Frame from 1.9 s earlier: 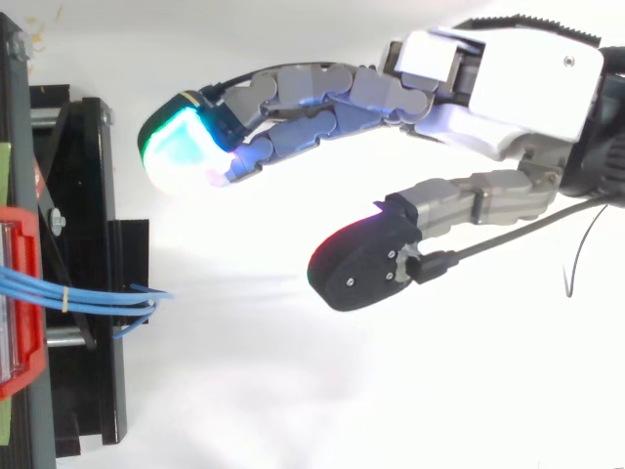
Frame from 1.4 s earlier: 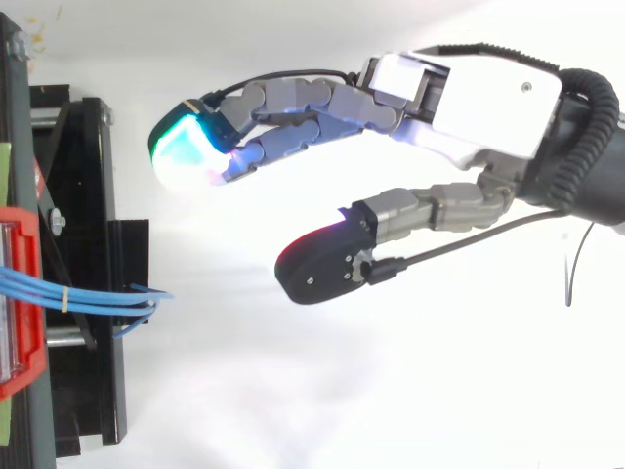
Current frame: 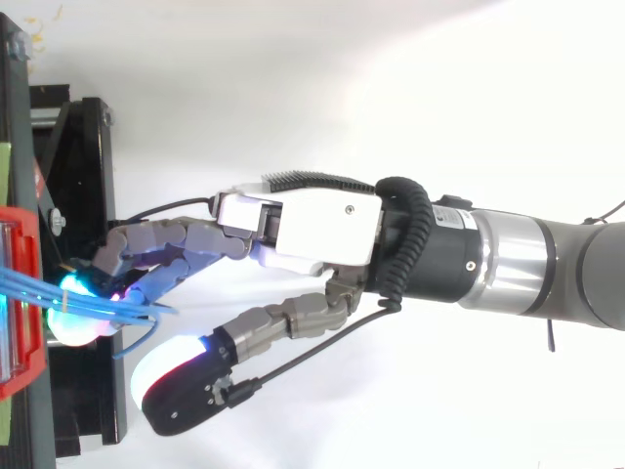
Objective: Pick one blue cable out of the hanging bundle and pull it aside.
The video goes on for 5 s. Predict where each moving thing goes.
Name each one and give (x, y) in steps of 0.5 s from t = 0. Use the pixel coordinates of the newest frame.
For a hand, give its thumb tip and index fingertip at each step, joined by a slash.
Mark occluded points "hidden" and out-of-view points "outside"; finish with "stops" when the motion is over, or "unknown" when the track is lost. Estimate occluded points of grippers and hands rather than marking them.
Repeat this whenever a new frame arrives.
blue cable with yellow band: (88, 300) (96, 303) (102, 291) (103, 262) (102, 248) (100, 239) (96, 232) (93, 226) (95, 241) (100, 261) (101, 274)
bundle of blue cables: (83, 308) (92, 312) (96, 301) (96, 274) (98, 261) (96, 257) (90, 260) (85, 264) (86, 267) (88, 271) (88, 288)
robot hand with glowing fingertips: (140, 403)/(68, 338) (138, 401)/(95, 363) (139, 394)/(109, 365) (135, 361)/(110, 335) (130, 336)/(111, 313) (123, 312)/(110, 294) (114, 280)/(106, 271) (105, 247)/(102, 249) (107, 257)/(105, 259) (110, 278)/(109, 277) (147, 330)/(126, 297)

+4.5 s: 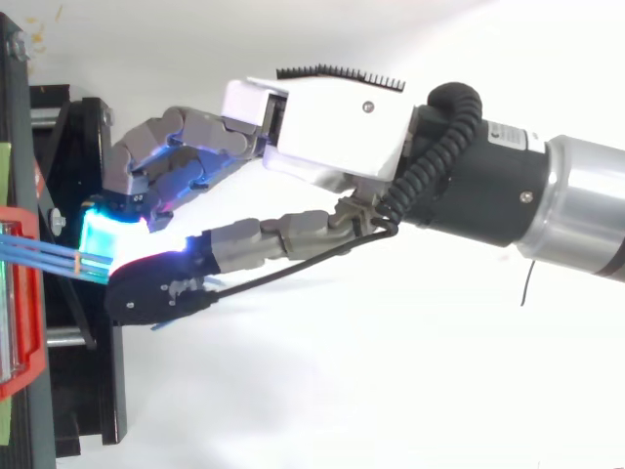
blue cable with yellow band: (100, 261) (101, 274) (102, 277) (102, 277) (102, 277) (103, 282) (104, 288) (106, 294) (108, 290) (109, 286) (111, 282)
bundle of blue cables: (88, 271) (88, 288) (88, 290) (87, 291) (86, 293) (86, 296) (86, 299) (86, 302) (90, 303) (89, 301) (88, 298)
robot hand with glowing fingertips: (110, 278)/(109, 277) (147, 330)/(126, 297) (131, 318)/(131, 302) (125, 319)/(132, 305) (125, 328)/(132, 308) (132, 337)/(134, 315) (140, 346)/(136, 323) (148, 356)/(139, 330) (166, 367)/(147, 332) (151, 355)/(150, 330) (138, 340)/(151, 324)

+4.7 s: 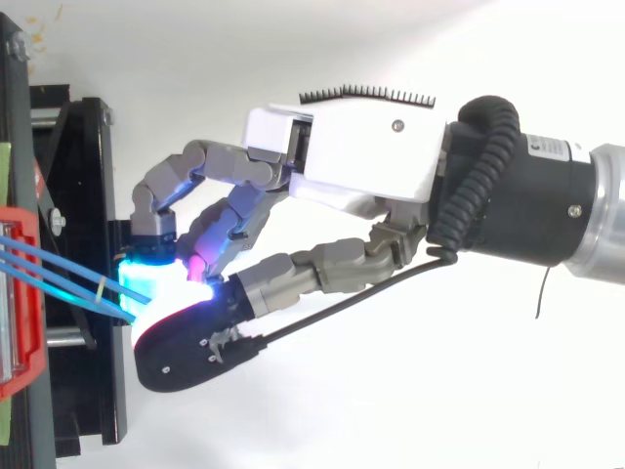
blue cable with yellow band: (109, 284) (111, 280) (113, 277) (117, 287) (120, 297) (122, 297) (128, 290) (150, 283) (146, 202) (139, 199) (139, 199)
robot hand with glowing fingertips: (136, 344)/(149, 327) (139, 337)/(153, 322) (142, 330)/(156, 317) (160, 350)/(173, 334) (179, 369)/(189, 352) (186, 375)/(194, 359) (190, 365)/(198, 353) (213, 336)/(219, 326) (199, 279)/(197, 280) (193, 288)/(191, 285) (193, 288)/(191, 285)

